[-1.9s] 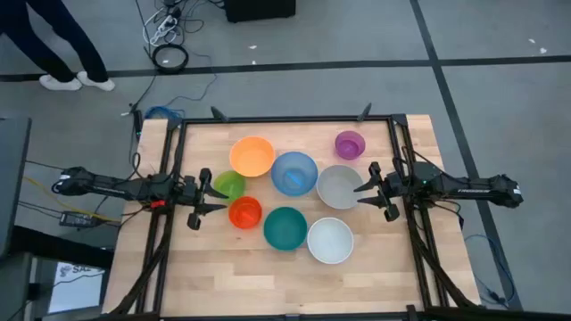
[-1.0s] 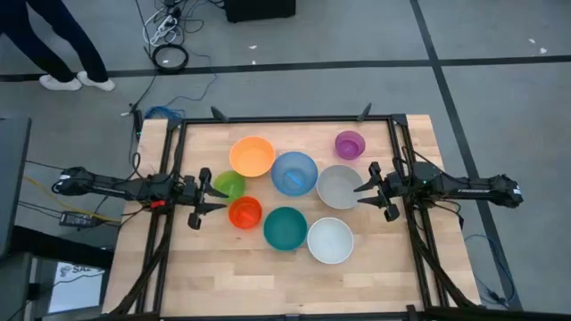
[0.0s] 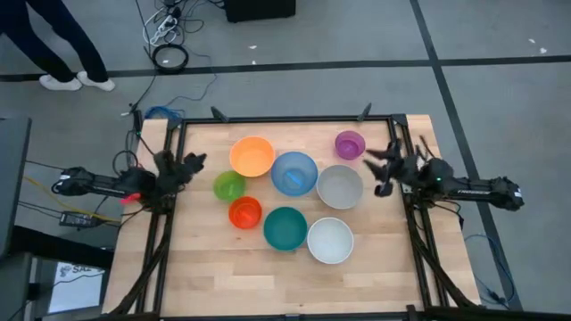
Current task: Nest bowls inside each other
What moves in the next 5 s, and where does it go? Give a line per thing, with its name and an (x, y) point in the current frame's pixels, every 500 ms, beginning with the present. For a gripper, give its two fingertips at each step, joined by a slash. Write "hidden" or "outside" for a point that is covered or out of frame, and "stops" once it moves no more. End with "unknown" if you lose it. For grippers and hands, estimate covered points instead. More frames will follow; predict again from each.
robot's left gripper: (203, 154)/(198, 158) (183, 137)/(176, 139) (204, 139)/(206, 141) (218, 148)/(224, 153) (239, 147)/(243, 154) (239, 135)/(242, 141) (235, 156)/(239, 159) (235, 149)/(240, 154) (239, 124)/(243, 129) (230, 122)/(233, 127) (238, 127)/(240, 133)
robot's right gripper: (366, 157)/(368, 148) (395, 136)/(391, 132) (357, 132)/(360, 128) (318, 133)/(322, 130) (290, 120)/(290, 117) (279, 126)/(280, 124) (295, 123)/(299, 119) (336, 115)/(342, 112) (300, 137)/(305, 134) stops

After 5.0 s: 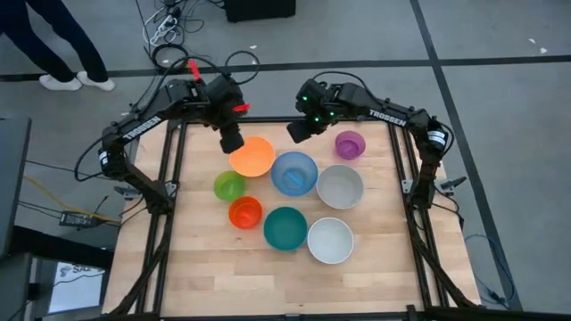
orange bowl: (252, 156) (252, 156) (252, 157) (252, 157) (251, 156) (249, 153) (247, 149) (246, 146) (245, 146) (253, 145) (268, 143)
robot's left gripper: (238, 127)/(240, 133) (253, 160)/(250, 166) (247, 170)/(247, 176) (256, 174)/(258, 179) (259, 178)/(261, 183) (261, 175)/(263, 180) (260, 152)/(262, 158) (250, 153)/(254, 163) (256, 154)/(260, 165) (264, 163)/(264, 164) (267, 147)/(267, 147)
robot's right gripper: (298, 137)/(304, 135) (313, 124)/(319, 121) (332, 112)/(338, 109) (329, 115)/(336, 113) (330, 120)/(337, 118) stops

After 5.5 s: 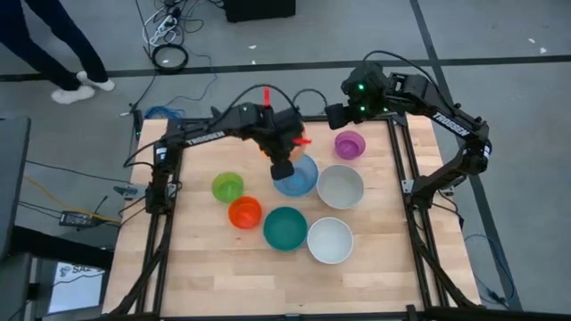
orange bowl: (283, 142) (291, 161) (295, 175) stops
gray bowl: (340, 186) (340, 186) (343, 187) (343, 187) (343, 187) (346, 188) (348, 188) (349, 188) (345, 187) (312, 163) (293, 164)
robot's left gripper: (287, 158)/(287, 158) (292, 170)/(293, 173) (284, 165)/(285, 171) (248, 107)/(250, 113) (228, 96)/(232, 101) (239, 108)/(243, 113) (241, 110)/(245, 115) (241, 110)/(245, 115) (241, 109)/(245, 115) (241, 106)/(246, 111) (245, 95)/(249, 99)
robot's right gripper: (329, 118)/(336, 116) (328, 121)/(334, 119) (345, 135)/(353, 132) (356, 167)/(364, 164) (357, 179)/(364, 175) (355, 187)/(362, 184) (353, 177)/(360, 174) (363, 183)/(369, 180) (359, 185)/(359, 184) (328, 154)/(328, 154) (304, 150)/(306, 149)

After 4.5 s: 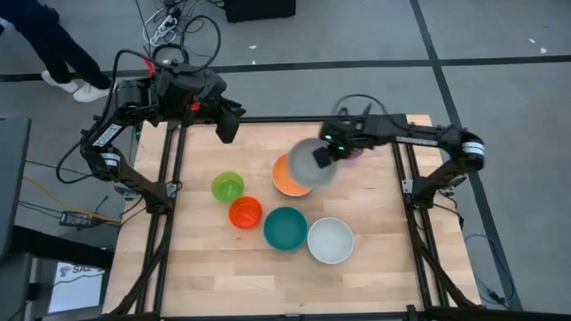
gray bowl: (312, 163) (293, 164) (294, 167) (296, 169) stops
white bowl: (330, 241) (330, 241) (330, 241) (330, 241) (330, 241) (330, 241) (330, 241) (321, 227) (310, 176) (300, 169) (298, 171)
robot's left gripper: (241, 106)/(246, 111) (245, 95)/(249, 99) (243, 97)/(247, 101) (233, 107)/(238, 112) (224, 118)/(228, 124) (225, 118)/(229, 123) (227, 116)/(231, 121) (230, 113)/(235, 118) stops
robot's right gripper: (328, 154)/(328, 154) (304, 150)/(306, 149) (311, 147)/(317, 142) (335, 161)/(341, 157) (346, 214)/(351, 209) (345, 231)/(350, 227) (342, 235)/(347, 231) (335, 224)/(335, 224) (324, 159)/(324, 159) (311, 158)/(312, 158) (315, 161)/(319, 159)

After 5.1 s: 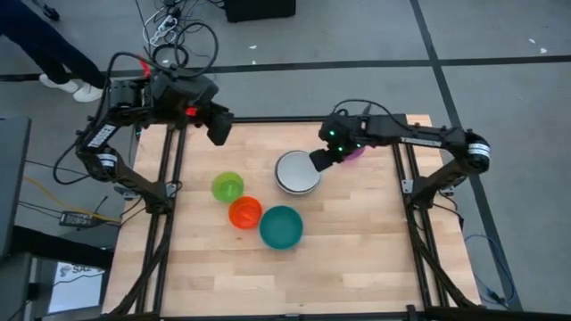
teal bowl: (281, 227) (281, 227) (281, 227) (282, 230) (298, 179) (302, 165) stops
robot's left gripper: (229, 111)/(233, 116) (228, 110)/(232, 116) (229, 113)/(233, 119) (229, 113)/(233, 119) (229, 111)/(232, 117) (228, 111)/(232, 117) (225, 155)/(226, 161) (239, 168)/(240, 174) (236, 170)/(238, 176) (240, 213)/(238, 220) (248, 226)/(247, 232)
robot's right gripper: (316, 164)/(321, 162) (303, 215)/(309, 214) (298, 231)/(305, 229) (296, 224)/(297, 224) (315, 173)/(315, 173) (318, 153)/(321, 152) (330, 137)/(334, 135) (317, 153)/(320, 151) (329, 149)/(331, 148) (359, 144)/(362, 144) (349, 154)/(352, 153)

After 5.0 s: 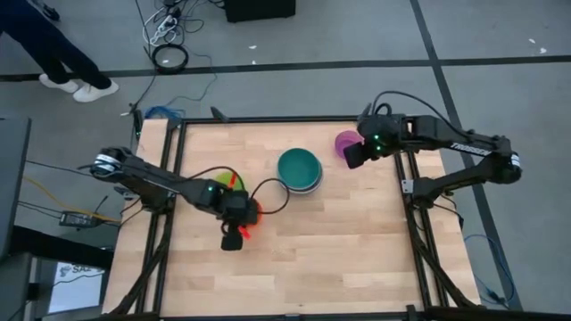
small red bowl: (245, 212) (246, 212) (246, 212) (260, 202) (281, 169) (294, 160) (299, 167) stops
robot's left gripper: (248, 226)/(247, 232) (249, 228)/(249, 234) (248, 230)/(249, 236) (256, 229)/(256, 229) (284, 171)/(284, 171) (302, 172)/(303, 172) (303, 172)/(305, 176) (278, 135)/(278, 138) (259, 122)/(260, 126) stops
robot's right gripper: (349, 154)/(352, 153) (348, 156)/(351, 155) (348, 158)/(350, 156) (348, 158)/(351, 157) (349, 156)/(351, 155) (349, 156)/(351, 155) (350, 155)/(352, 153) (354, 147)/(356, 146) (346, 151)/(348, 149) (338, 158)/(340, 155) (338, 155)/(343, 151)

